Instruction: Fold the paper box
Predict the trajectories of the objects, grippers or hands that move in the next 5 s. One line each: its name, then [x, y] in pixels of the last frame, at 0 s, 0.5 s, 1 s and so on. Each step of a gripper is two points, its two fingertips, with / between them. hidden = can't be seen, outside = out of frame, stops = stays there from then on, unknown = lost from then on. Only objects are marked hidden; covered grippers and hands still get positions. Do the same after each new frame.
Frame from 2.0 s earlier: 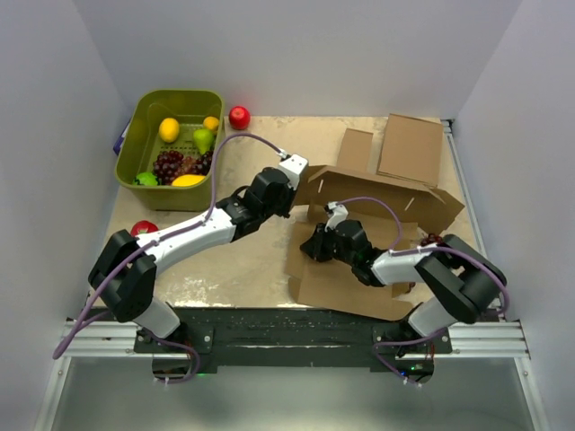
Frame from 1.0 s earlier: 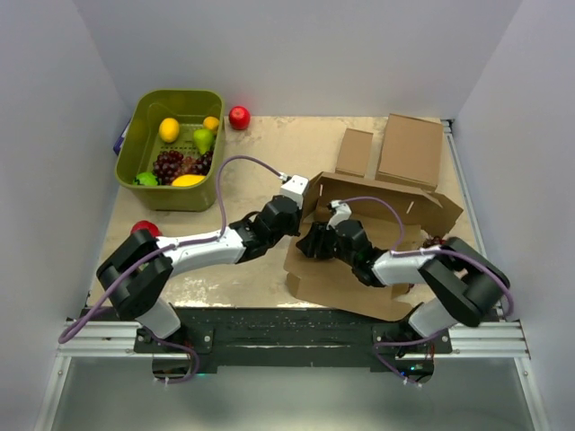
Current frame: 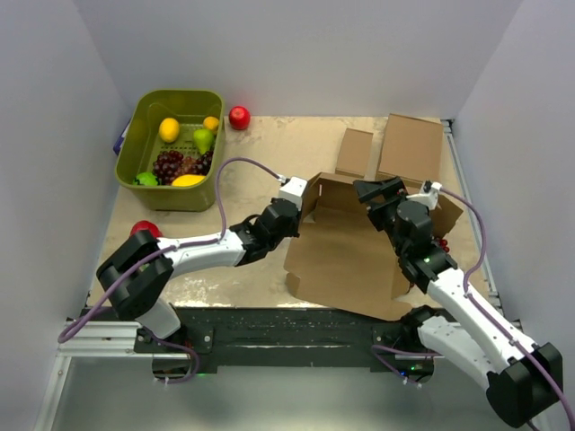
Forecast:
robot's left gripper: [297, 214]/[297, 214] [296, 215]/[296, 215] [298, 216]/[298, 216] [293, 220]/[307, 229] [267, 197]/[287, 208] [286, 192]/[301, 205] [302, 194]/[313, 206] [315, 192]/[323, 202] [322, 190]/[331, 197] [321, 186]/[330, 190] [313, 192]/[322, 197]
robot's right gripper: [356, 182]/[368, 201] [375, 181]/[383, 202] [381, 194]/[384, 201] [382, 192]/[383, 195] [381, 192]/[383, 195] [381, 192]/[382, 195] [381, 192]/[382, 194] [380, 191]/[381, 193] [382, 191]/[382, 193] [381, 190]/[382, 192] [376, 190]/[377, 191]

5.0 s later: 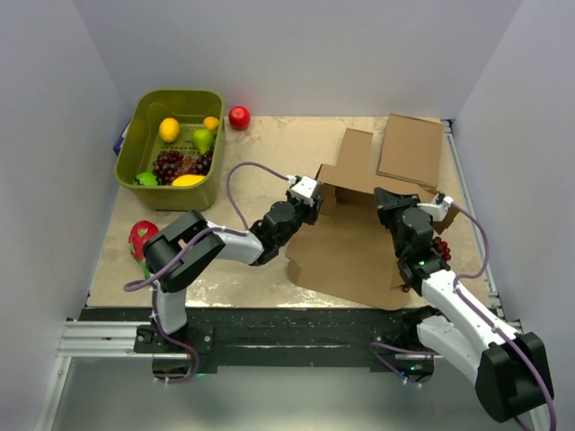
unfolded brown cardboard box: [362, 236] [356, 238] [354, 238] [355, 238] [354, 239] [346, 240] [313, 240] [299, 241] stops
robot's left gripper: [313, 192]/[322, 197] [302, 189]/[318, 202] [310, 188]/[321, 199] [312, 186]/[326, 194] [310, 187]/[312, 188] [302, 188]/[304, 189] [269, 186]/[271, 186] [252, 191]/[253, 192] stops
robot's right gripper: [376, 190]/[377, 191] [370, 191]/[371, 193] [369, 191]/[370, 192] [368, 189]/[369, 191] [368, 190]/[368, 192] [365, 194]/[367, 199] [359, 180]/[381, 191] [368, 208]/[398, 217] [366, 212]/[396, 220] [365, 206]/[391, 212] [370, 203]/[375, 203]

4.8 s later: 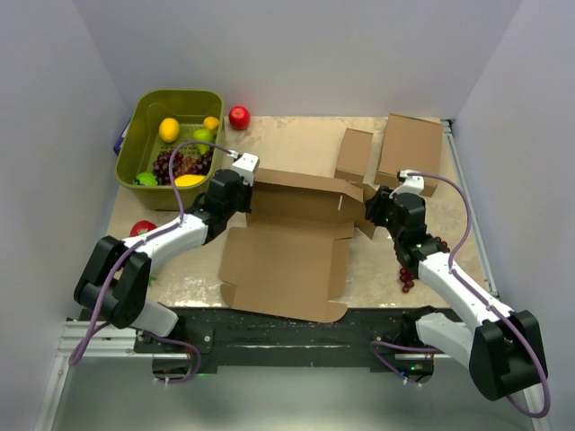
unfolded brown cardboard box: [296, 242] [297, 242] [297, 242] [297, 242] [300, 222] [300, 195] [293, 195] [286, 202] [286, 203] [288, 206] [294, 212]
robot's left gripper: [249, 192]/[251, 193] [247, 191]/[249, 191] [249, 189]/[250, 189] [249, 187]/[251, 188] [247, 205]/[261, 210] [242, 196]/[268, 204] [240, 133]/[266, 135] [260, 121]/[282, 122] [263, 124]/[281, 124] [270, 128]/[278, 129] [266, 143]/[273, 143]
robot's right gripper: [367, 202]/[379, 204] [370, 204]/[370, 204] [374, 205]/[374, 205] [376, 206]/[376, 206] [377, 206]/[377, 206] [373, 201]/[373, 201] [366, 200]/[367, 200] [363, 203]/[363, 202] [363, 203]/[364, 203] [365, 203]/[368, 203] [364, 196]/[393, 201]

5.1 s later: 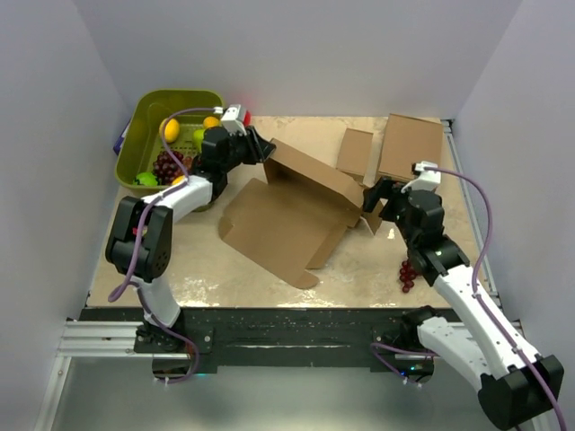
unfolded brown cardboard box: [296, 214] [298, 215] [300, 216] [300, 216] [299, 215] [297, 213] [294, 210] [294, 210] [298, 217] [301, 227] [301, 233]
robot's left gripper: [267, 145]/[275, 146] [259, 141]/[282, 144] [280, 197]/[304, 206] [316, 239]/[336, 253] [322, 244]/[340, 260] [331, 237]/[345, 250] [325, 249]/[333, 256] [329, 250]/[335, 255] [336, 258]/[341, 262] [342, 263]/[346, 267] [347, 266]/[351, 270]
robot's right gripper: [366, 190]/[395, 196] [351, 191]/[378, 196] [343, 189]/[368, 197] [343, 187]/[368, 195] [346, 183]/[371, 192] [347, 183]/[370, 192] [347, 183]/[370, 191] [346, 179]/[367, 189] [345, 172]/[364, 184] [340, 169]/[354, 183] [339, 172]/[346, 183]

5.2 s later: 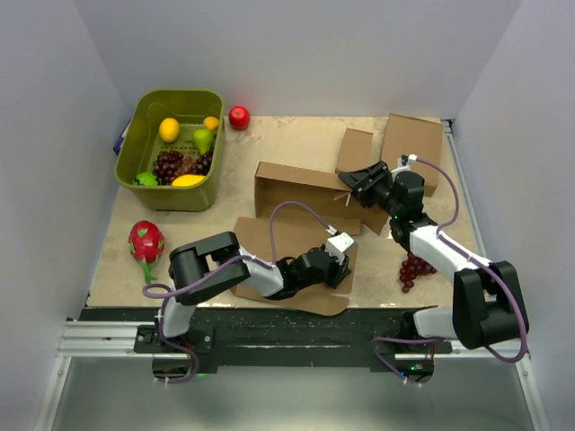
robot's left gripper: [347, 267]/[351, 271] [350, 268]/[354, 272] [350, 268]/[354, 272] [345, 268]/[351, 275] [338, 261]/[347, 271] [330, 265]/[338, 271] stops
robot's right gripper: [340, 174]/[345, 183] [341, 180]/[342, 181] [347, 173]/[356, 187] [357, 200]/[373, 205] [349, 220]/[369, 225] [348, 222]/[366, 226] [347, 217]/[366, 221] [348, 225]/[361, 226] [350, 236]/[362, 237] [348, 223]/[363, 225] [340, 219]/[354, 221]

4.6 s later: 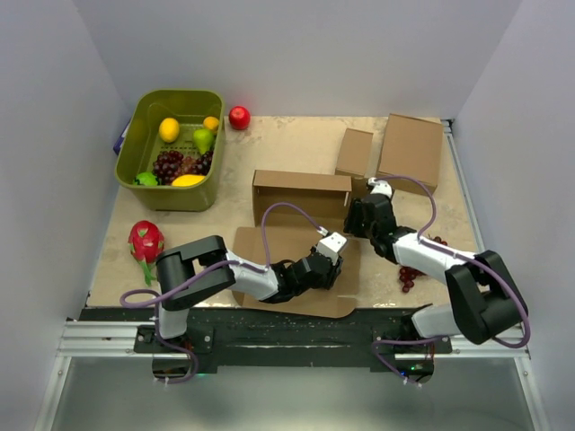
robot's left gripper: [333, 264]/[340, 270] [333, 265]/[340, 270] [333, 265]/[340, 270] [333, 263]/[339, 268] [331, 263]/[338, 268] [322, 245]/[342, 261] [301, 195]/[324, 218] [290, 185]/[304, 213] [283, 186]/[294, 213] [283, 186]/[290, 200] [285, 187]/[288, 193]
robot's right gripper: [345, 221]/[360, 223] [338, 218]/[351, 220] [328, 216]/[341, 218] [319, 219]/[330, 220] [314, 229]/[332, 230] [344, 213]/[374, 215] [362, 203]/[390, 208] [356, 198]/[382, 201] [359, 199]/[380, 201] [362, 201]/[371, 202] [358, 204]/[361, 204]

